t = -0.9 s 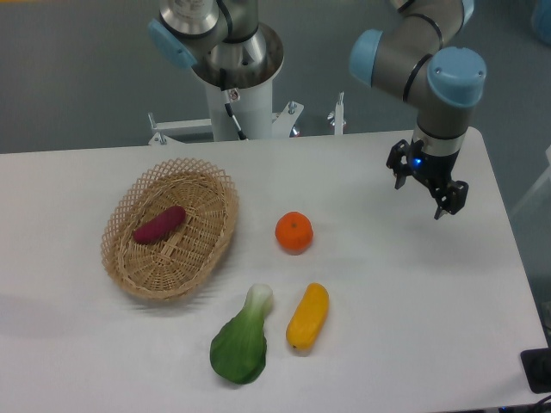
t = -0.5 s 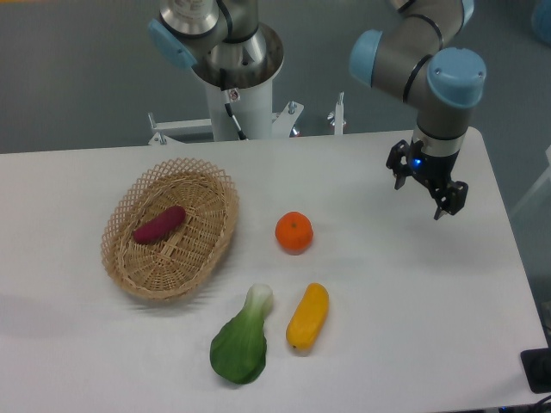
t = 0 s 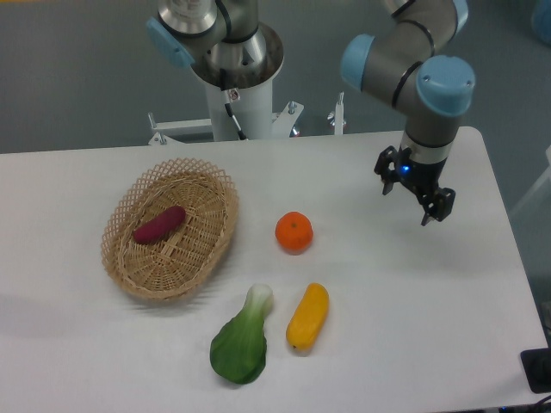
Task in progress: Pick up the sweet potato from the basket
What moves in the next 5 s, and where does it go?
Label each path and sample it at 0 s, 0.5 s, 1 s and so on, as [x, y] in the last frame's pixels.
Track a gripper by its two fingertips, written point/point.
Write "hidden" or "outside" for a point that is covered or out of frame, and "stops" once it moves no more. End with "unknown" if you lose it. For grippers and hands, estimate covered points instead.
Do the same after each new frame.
purple sweet potato: [159, 225] [159, 225] [159, 225] [159, 225] [159, 225] [159, 225] [160, 225] [167, 229] [214, 238] [307, 227] [385, 203]
gripper: [428, 220]/[392, 192] [382, 233]/[347, 205] [298, 249]/[264, 220] [219, 250]/[188, 221] [186, 248]/[159, 218] [175, 247]/[148, 216] [166, 242]/[149, 223] [160, 235]/[157, 233] [210, 246]/[206, 244] [307, 233]/[302, 231] [391, 207]/[386, 205]

